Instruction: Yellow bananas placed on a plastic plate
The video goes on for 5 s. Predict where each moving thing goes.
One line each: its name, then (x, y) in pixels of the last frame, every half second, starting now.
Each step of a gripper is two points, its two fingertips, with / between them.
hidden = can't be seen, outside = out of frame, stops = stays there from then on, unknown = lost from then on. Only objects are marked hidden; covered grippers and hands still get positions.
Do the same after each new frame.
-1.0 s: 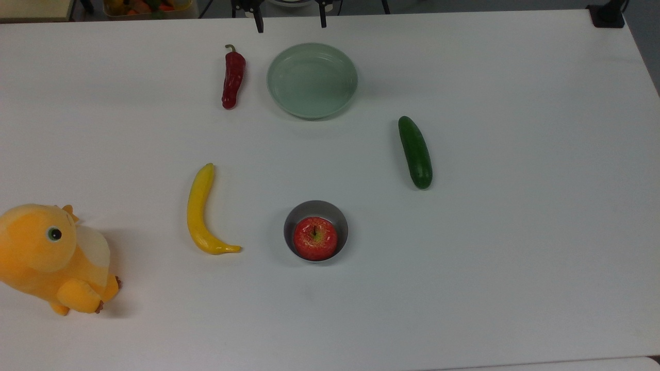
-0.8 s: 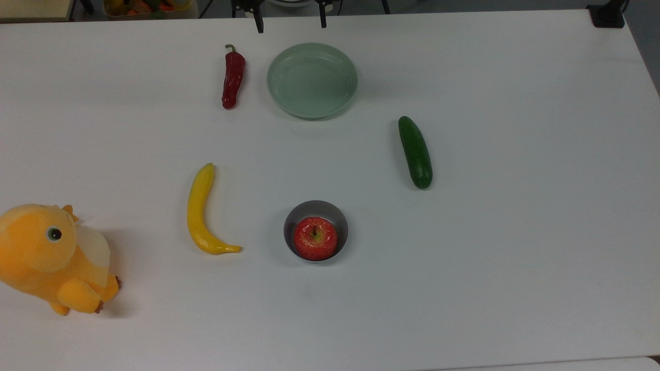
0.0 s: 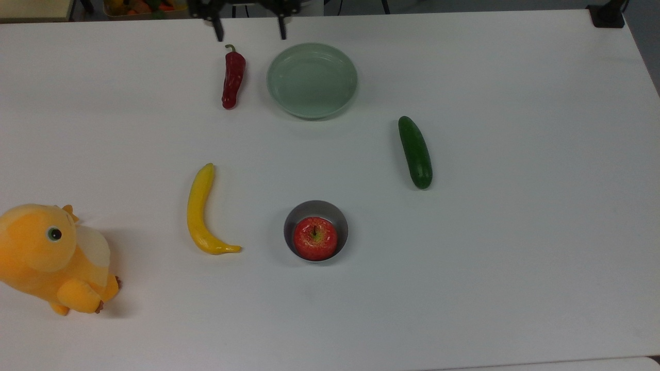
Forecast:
yellow banana: (201, 214) (201, 214) (201, 214) (201, 214) (201, 214) (201, 214) (202, 214) (201, 207) (193, 179) (225, 103) (262, 61)
gripper: (223, 37)/(280, 35) (163, 100)/(220, 103) (158, 159)/(210, 165) (169, 188)/(217, 193) (175, 201)/(221, 206) (178, 203)/(222, 208) (192, 208)/(209, 210) (190, 209)/(204, 210) (179, 171)/(195, 173) (212, 89)/(228, 90) (248, 50)/(263, 49)

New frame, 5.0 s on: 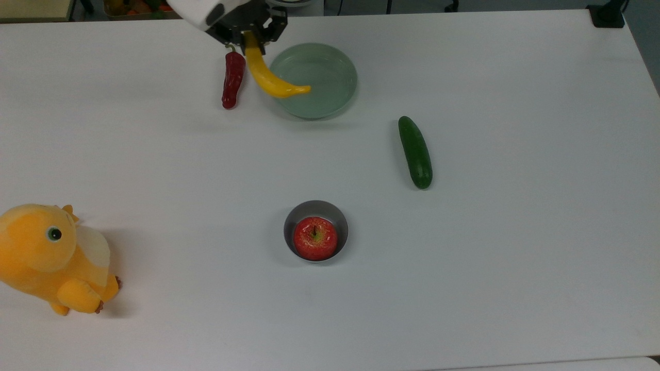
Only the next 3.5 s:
yellow banana: (261, 61) (299, 66) (305, 80) (302, 84) stops
gripper: (247, 51)/(262, 50) (288, 54)/(301, 51) (290, 73)/(302, 72) (283, 74)/(308, 71) (274, 71)/(316, 68) (272, 56)/(322, 57) (265, 21)/(321, 23) (250, 33)/(307, 32)

